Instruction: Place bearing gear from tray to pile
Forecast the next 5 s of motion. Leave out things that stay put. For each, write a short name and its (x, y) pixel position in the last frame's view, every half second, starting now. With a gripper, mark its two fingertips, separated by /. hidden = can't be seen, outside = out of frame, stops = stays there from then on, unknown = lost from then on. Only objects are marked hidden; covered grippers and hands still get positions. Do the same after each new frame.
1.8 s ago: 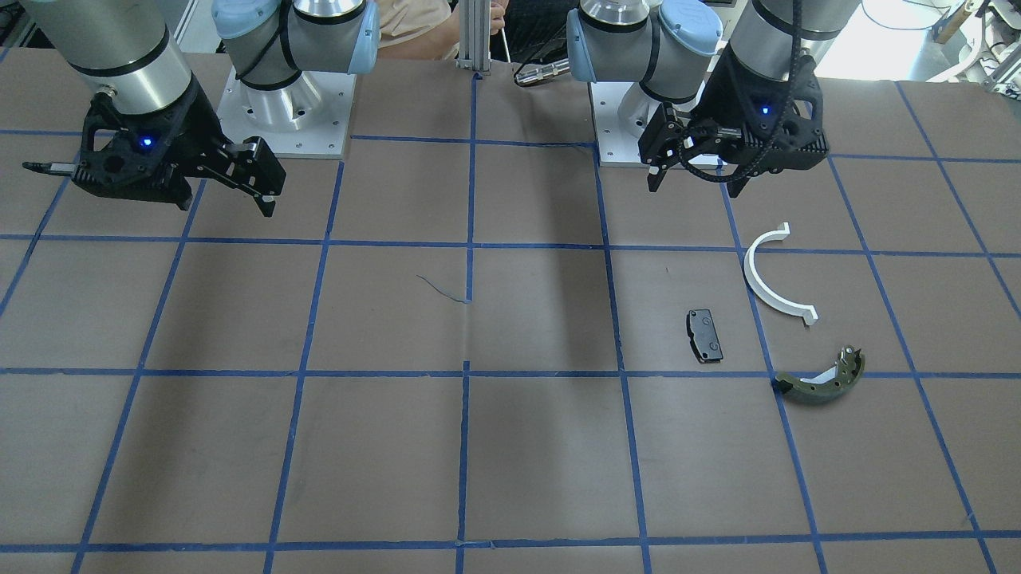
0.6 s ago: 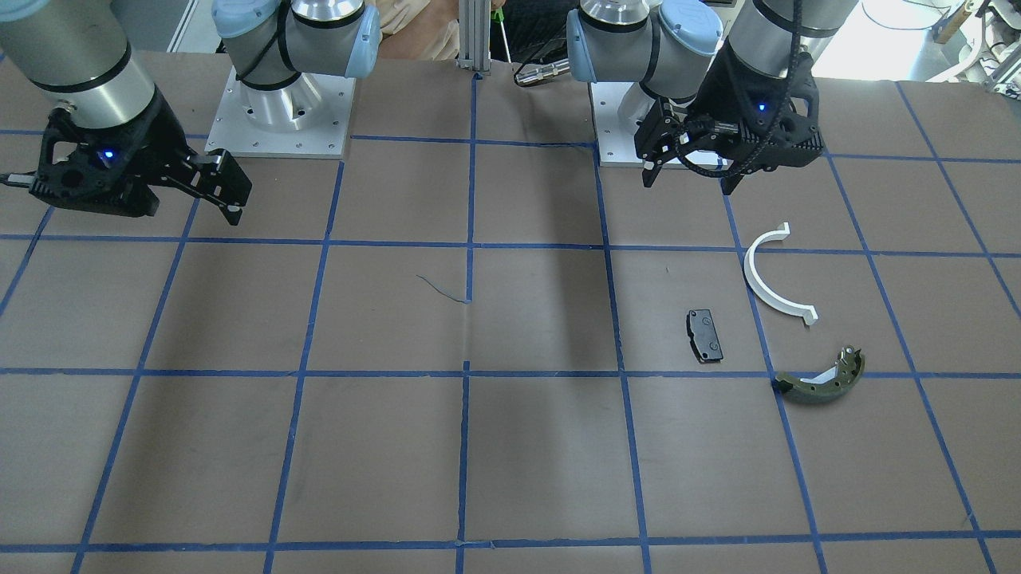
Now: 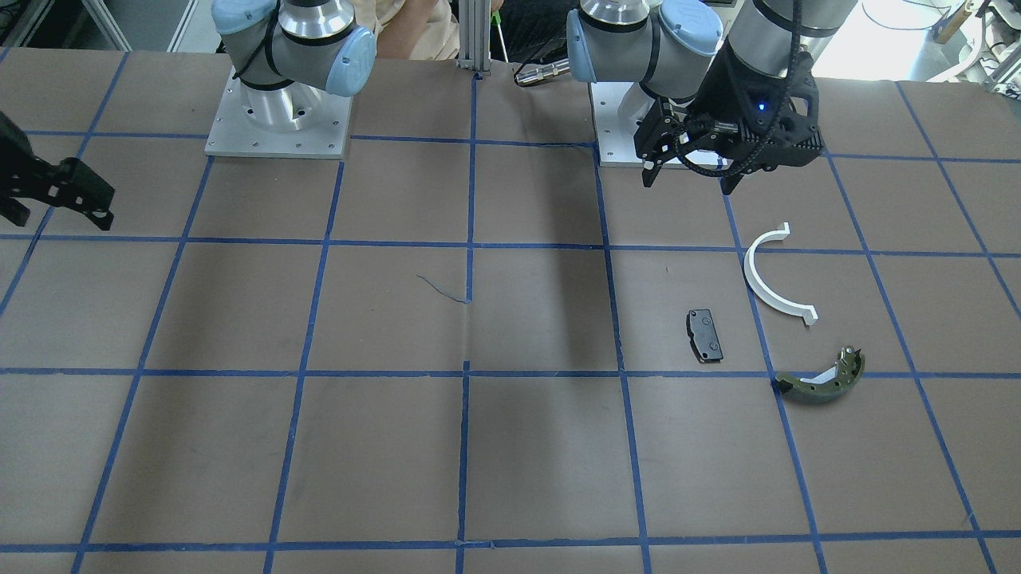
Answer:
robot's right gripper: (104, 223)/(26, 219) outside outside outside outside outside outside outside outside outside outside

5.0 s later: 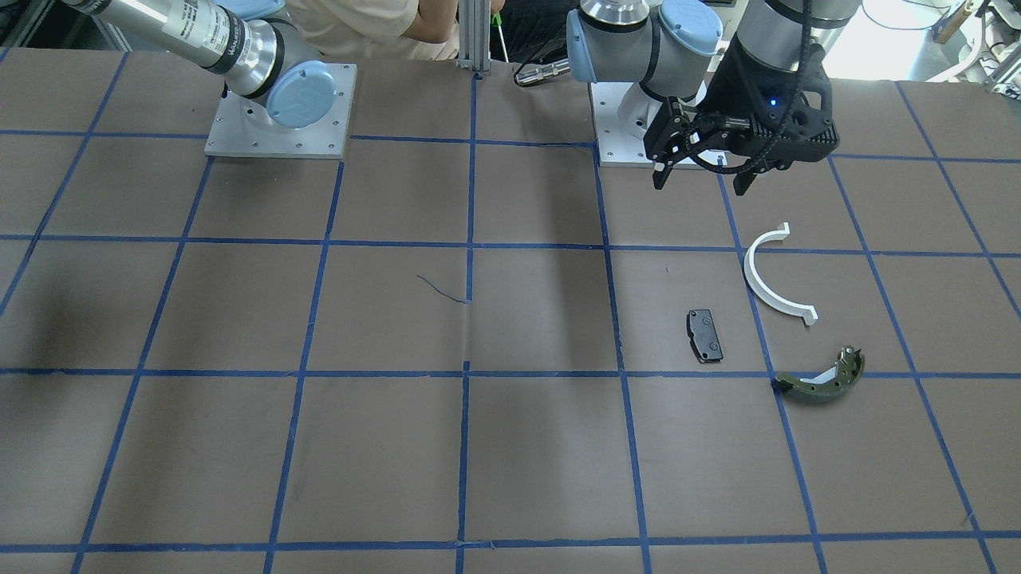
robot's left gripper: (733, 191)/(659, 185) (733, 191)/(659, 185) (733, 191)/(659, 186) (732, 191)/(659, 186) (732, 190)/(659, 185) (732, 190)/(659, 184) (732, 190)/(658, 184) (731, 198)/(658, 192) (670, 249)/(604, 243) (581, 311)/(524, 308) (529, 331)/(475, 330)
robot's right gripper: outside outside outside (162, 381)/(146, 387) (350, 365)/(335, 371) (455, 344)/(442, 349) (489, 331)/(478, 335) (489, 332)/(445, 349) (382, 349)/(322, 372) (218, 349)/(152, 379) (65, 319)/outside

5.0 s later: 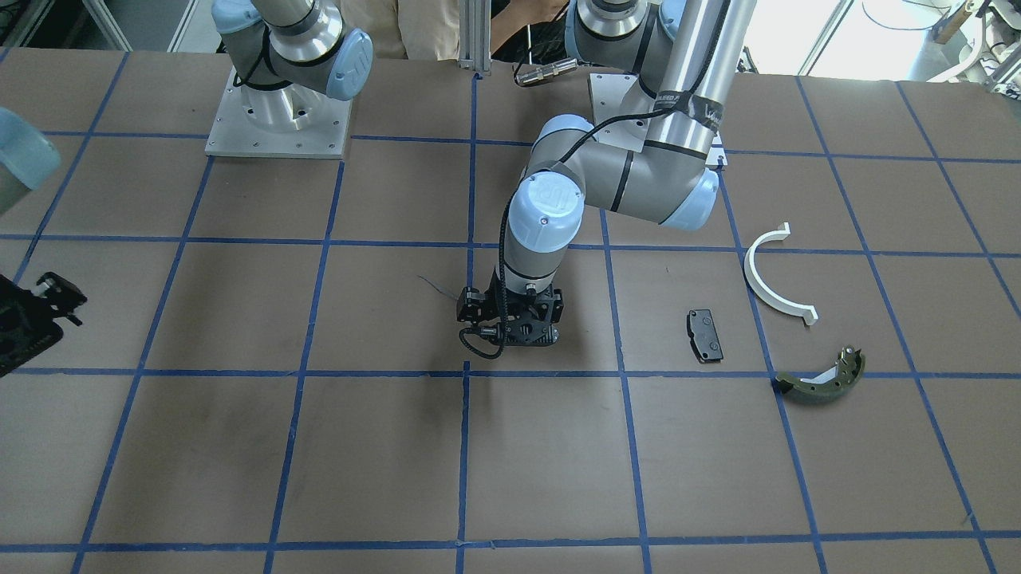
robot's left gripper: (530, 330)/(476, 329) (524, 345)/(470, 346) (514, 337)/(460, 338) (510, 337)/(462, 337) (493, 339)/(479, 339) (531, 347)/(517, 347) (639, 339)/(624, 337) (730, 316)/(716, 314) (742, 310)/(728, 308) (751, 317)/(721, 312) (784, 318)/(727, 307)
robot's right gripper: (73, 322)/(7, 364) outside outside outside outside outside outside outside outside outside outside

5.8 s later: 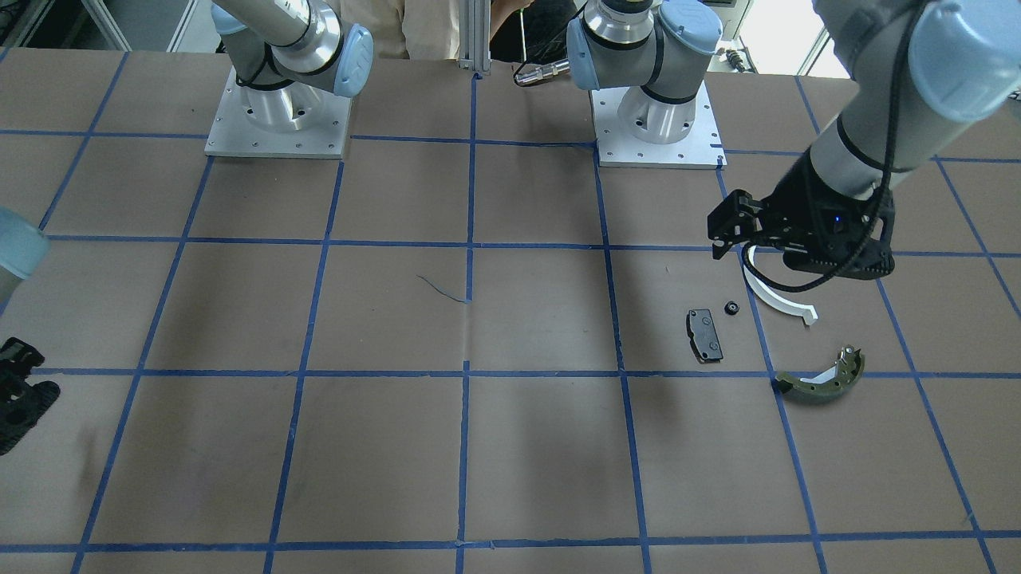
robot's left gripper: (789, 263)/(718, 254) (754, 216)/(678, 215) (731, 196)/(654, 196) (726, 194)/(651, 193) (726, 195)/(650, 194) (726, 195)/(651, 194) (721, 205)/(646, 205) (652, 270)/(584, 271) (559, 320)/(499, 324) (522, 328)/(468, 331) (509, 334)/(465, 335)
robot's right gripper: (17, 392)/(1, 409) (168, 390)/(152, 405) (331, 359)/(315, 371) (433, 326)/(418, 334) (488, 326)/(472, 332) (495, 330)/(478, 337) (505, 326)/(458, 344) (403, 319)/(337, 332) (284, 242)/(210, 243) (249, 198)/(170, 197) (266, 185)/(187, 182)

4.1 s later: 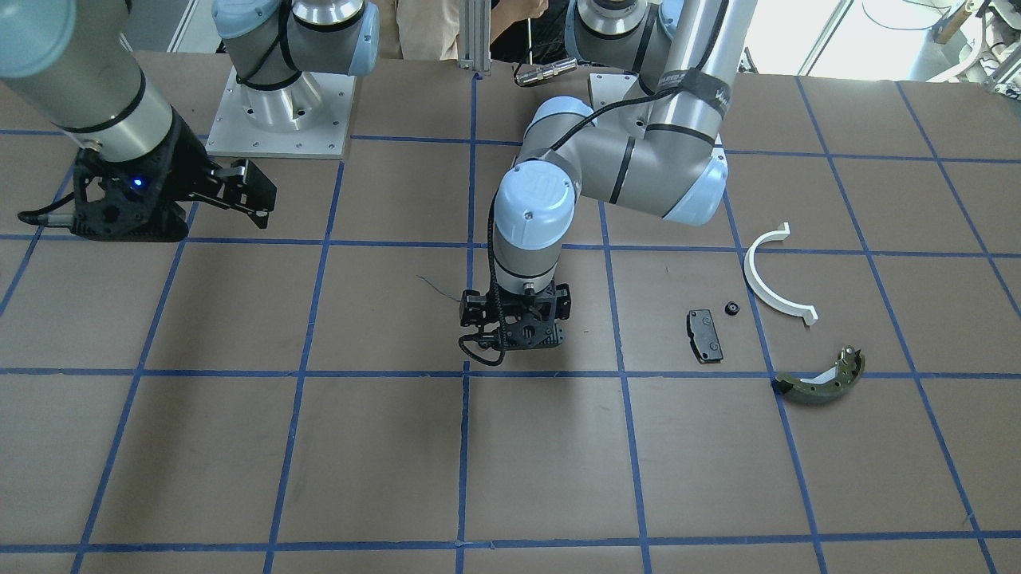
robot's left gripper: (542, 326)/(485, 330) (519, 328)/(465, 330) (501, 337)/(470, 338) (491, 345)/(477, 346) (517, 352)/(502, 353) (599, 339)/(584, 339) (713, 326)/(698, 325) (761, 318)/(747, 316) (754, 322)/(741, 321) (749, 328)/(736, 326) (752, 329)/(732, 326)
robot's right gripper: (265, 223)/(189, 222) (248, 189)/(169, 187) (270, 188)/(191, 184) (271, 202)/(193, 197) (267, 203)/(190, 196) (258, 203)/(179, 194) stops

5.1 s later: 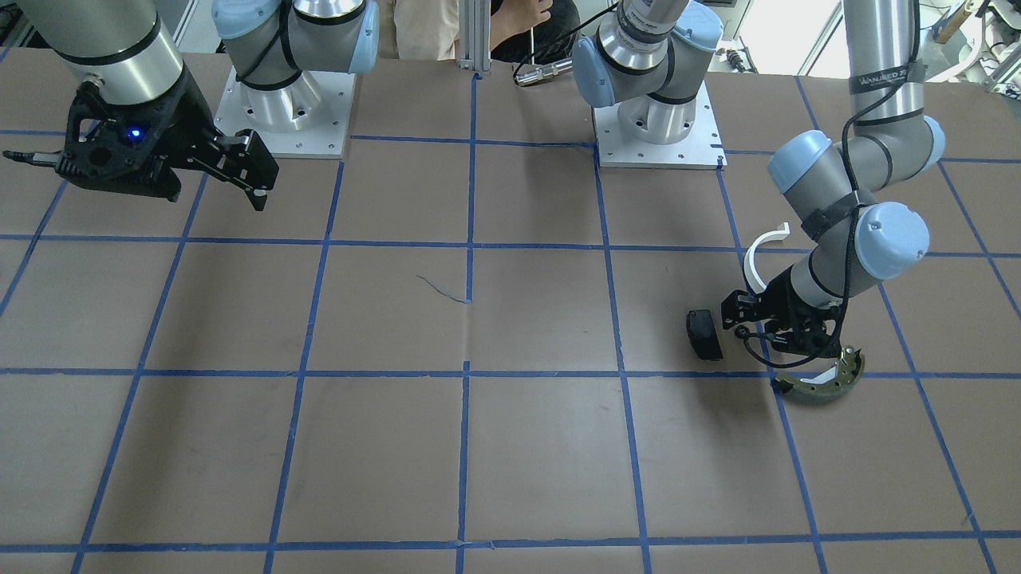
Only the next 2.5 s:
robot's left gripper: (758, 330)/(729, 326) (784, 328)/(735, 321) (789, 269)/(730, 265) (756, 199)/(690, 201) (733, 206)/(666, 205) (728, 219)/(651, 214)

